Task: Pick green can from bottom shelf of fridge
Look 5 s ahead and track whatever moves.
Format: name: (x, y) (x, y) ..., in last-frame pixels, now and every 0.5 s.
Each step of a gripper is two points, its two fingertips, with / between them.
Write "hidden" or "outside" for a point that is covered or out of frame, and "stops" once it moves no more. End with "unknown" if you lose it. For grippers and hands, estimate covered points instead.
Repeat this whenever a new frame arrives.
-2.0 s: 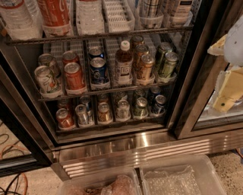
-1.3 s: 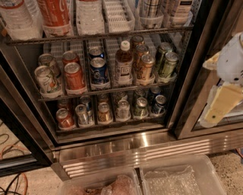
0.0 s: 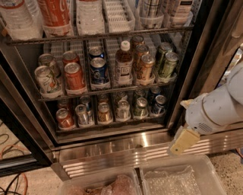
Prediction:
robot gripper: (169, 153)/(180, 103) (155, 160)/(169, 116) (143, 167)/(164, 129) (138, 165)/(164, 131) (135, 165)/(164, 132) (134, 160)/(165, 129) (132, 149)/(166, 126) (131, 144)/(165, 123) (131, 140)/(167, 122) (133, 142)/(171, 126) (131, 142)/(171, 127)

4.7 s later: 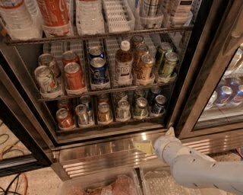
robot gripper: (133, 143)/(172, 127) (130, 142)/(170, 127) (130, 136)/(171, 123) (129, 134)/(169, 124) (128, 129)/(168, 124) (127, 124)/(168, 124) (128, 121)/(168, 122) (127, 120)/(167, 120) (128, 120)/(166, 118) (130, 120)/(165, 117) (134, 118)/(158, 115)

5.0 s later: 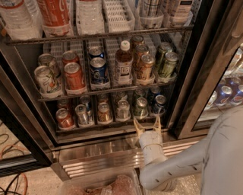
robot gripper: (134, 118)/(158, 115) (132, 117)/(156, 114) (131, 116)/(154, 112) (131, 113)/(152, 110) (131, 110)/(150, 107) (127, 117)/(162, 111) (125, 122)/(167, 115) (124, 124)/(166, 117) (125, 125)/(165, 120) (128, 125)/(162, 121) (131, 123)/(159, 119)

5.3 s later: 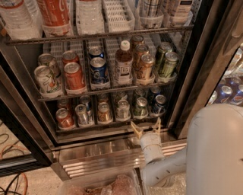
robot gripper: (131, 122)/(159, 118) (132, 120)/(155, 116) (133, 117)/(151, 114) (135, 115)/(149, 112) (140, 112)/(148, 110) (139, 111)/(151, 108) (129, 114)/(160, 107) (126, 117)/(162, 108) (127, 116)/(161, 107) (133, 112)/(153, 107) (135, 111)/(150, 107)

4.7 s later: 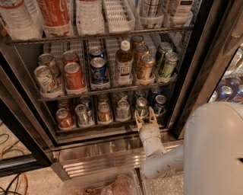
green can: (141, 107) (141, 107) (142, 107) (142, 107) (142, 107) (141, 107) (141, 107) (140, 104) (140, 99) (140, 107) (140, 114)
green can: (139, 97) (139, 97) (139, 97) (139, 97) (139, 97) (139, 97) (139, 97) (139, 97) hidden hidden (141, 107)
robot gripper: (136, 111)/(150, 107) (135, 111)/(150, 107) (134, 111)/(150, 107) (133, 110)/(150, 106) (133, 109)/(150, 105) (133, 109)/(149, 105) (133, 109)/(149, 104) (132, 107)/(148, 102) (132, 103)/(147, 96) (132, 110)/(148, 103) (131, 118)/(148, 111)

